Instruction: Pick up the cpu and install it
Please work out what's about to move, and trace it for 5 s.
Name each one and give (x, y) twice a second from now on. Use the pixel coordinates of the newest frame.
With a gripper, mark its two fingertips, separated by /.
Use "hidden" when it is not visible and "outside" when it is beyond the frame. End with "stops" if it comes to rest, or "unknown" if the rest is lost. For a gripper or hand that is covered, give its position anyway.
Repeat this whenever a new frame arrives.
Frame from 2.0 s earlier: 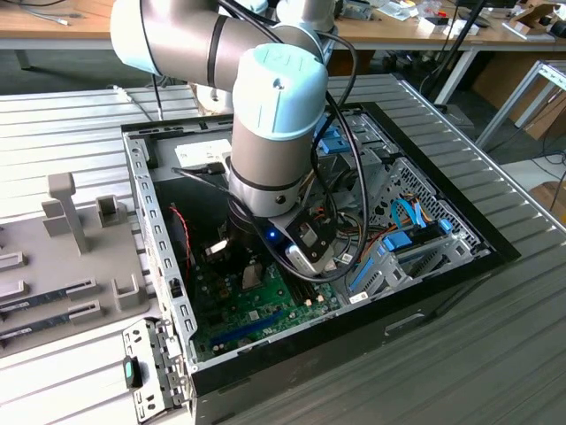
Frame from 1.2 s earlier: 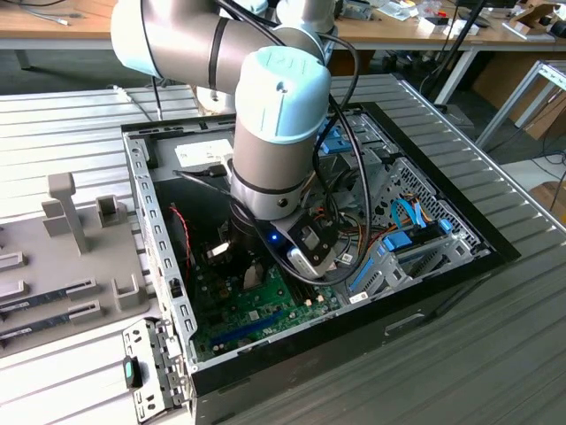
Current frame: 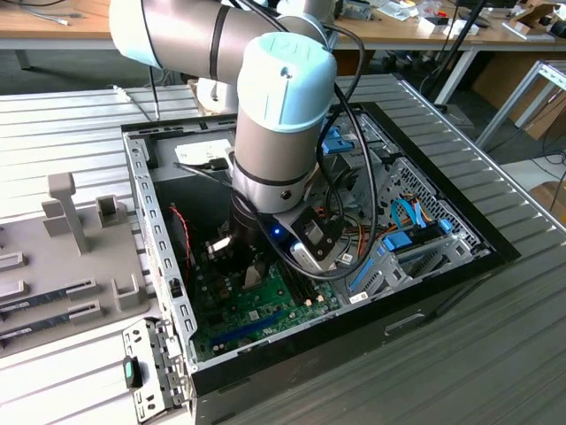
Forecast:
gripper: (261, 275)/(241, 281) (262, 272)/(242, 278) (256, 266)/(256, 266) (263, 260)/(262, 260) (268, 256)/(268, 256) (268, 256)/(268, 256) (268, 256)/(268, 256) (268, 256)/(268, 256) (268, 256)/(268, 256) (264, 246)/(264, 246) (267, 236)/(267, 236)

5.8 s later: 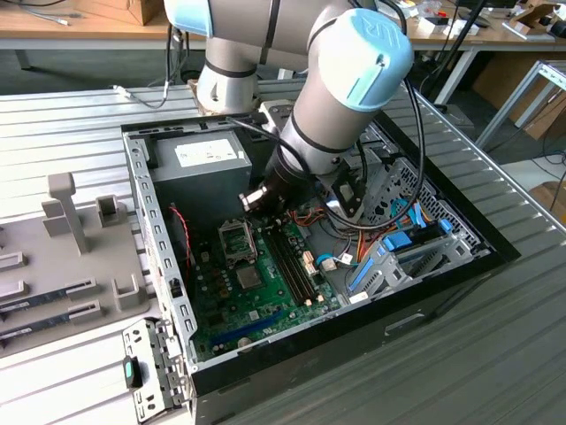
gripper: (266, 222)/(266, 223) (262, 224)/(261, 224) (259, 226)/(259, 226) (258, 228)/(257, 229) (257, 230)/(257, 230) (257, 231)/(256, 231) (256, 233)/(256, 233) (260, 231)/(260, 231) (261, 226)/(261, 227) (260, 224)/(260, 224) (256, 217)/(256, 218)

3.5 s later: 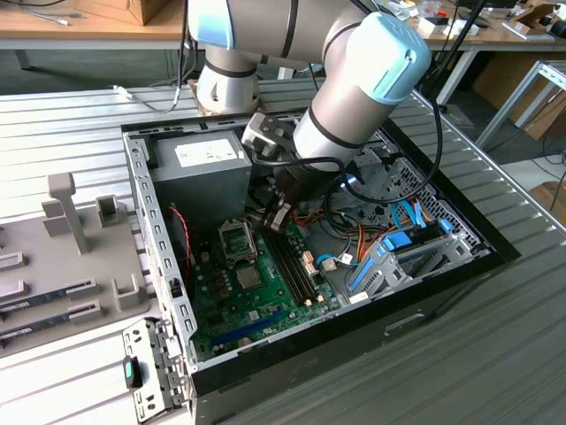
gripper: (260, 231)/(260, 231) (261, 226)/(261, 227) (260, 224)/(260, 224) (256, 217)/(256, 218) (251, 216)/(251, 217) stops

